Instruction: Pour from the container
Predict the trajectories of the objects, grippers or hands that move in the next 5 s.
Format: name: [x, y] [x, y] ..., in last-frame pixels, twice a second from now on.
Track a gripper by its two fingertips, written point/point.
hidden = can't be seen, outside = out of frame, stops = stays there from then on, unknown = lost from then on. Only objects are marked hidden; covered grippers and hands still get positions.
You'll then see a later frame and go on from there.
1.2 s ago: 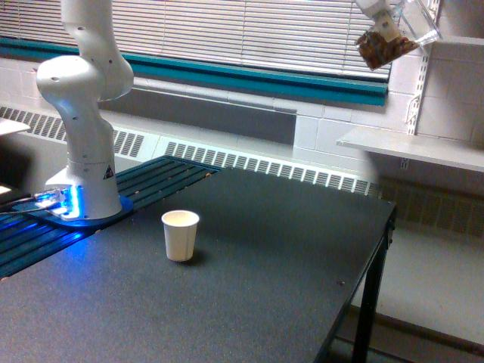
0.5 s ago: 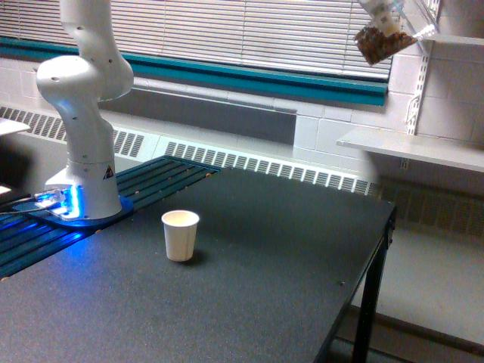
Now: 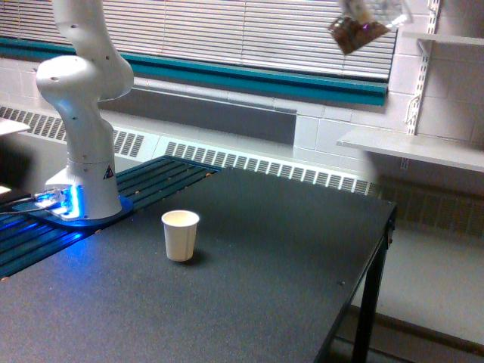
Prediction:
clear plastic container: [368, 18] [318, 23] [269, 28] [226, 52] [195, 79] [182, 93] [176, 98] [171, 109] [167, 123] [164, 127] [160, 130]
brown almonds: [355, 34] [307, 38] [259, 43] [214, 66] [182, 91] [170, 102] [165, 107] [160, 119] [157, 129] [154, 133] [152, 136]
white robot gripper: [365, 22]/[371, 14] [313, 25]/[320, 18] [262, 29]/[270, 22] [217, 54]/[228, 48] [183, 84]/[198, 77] [169, 97]/[187, 91] [163, 103]/[182, 96] [157, 116]/[178, 108] [153, 129]/[174, 121] [149, 132]/[171, 124] [146, 134]/[168, 126]

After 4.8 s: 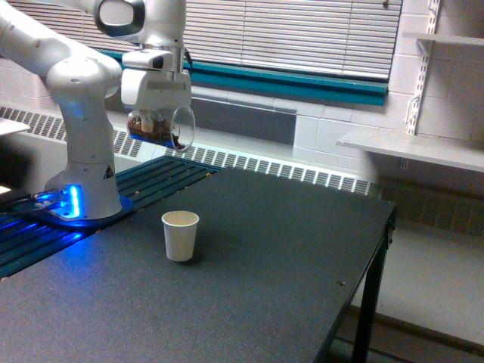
clear plastic container: [161, 128] [159, 133] [158, 137] [159, 138] [157, 138] [154, 137] [150, 138] [147, 140] [145, 141] [146, 144] [147, 147]
brown almonds: [152, 133] [152, 141] [153, 146] [154, 147] [154, 149] [158, 163] [169, 198] [178, 226] [181, 238] stops
white robot gripper: [147, 132]/[169, 124] [145, 138]/[166, 130] [143, 142]/[166, 134] [144, 144]/[166, 135] [142, 144]/[165, 135] [137, 142]/[161, 134] [133, 142]/[157, 135] [131, 144]/[154, 136] [129, 144]/[152, 137] [131, 148]/[153, 140] [132, 149]/[154, 142]

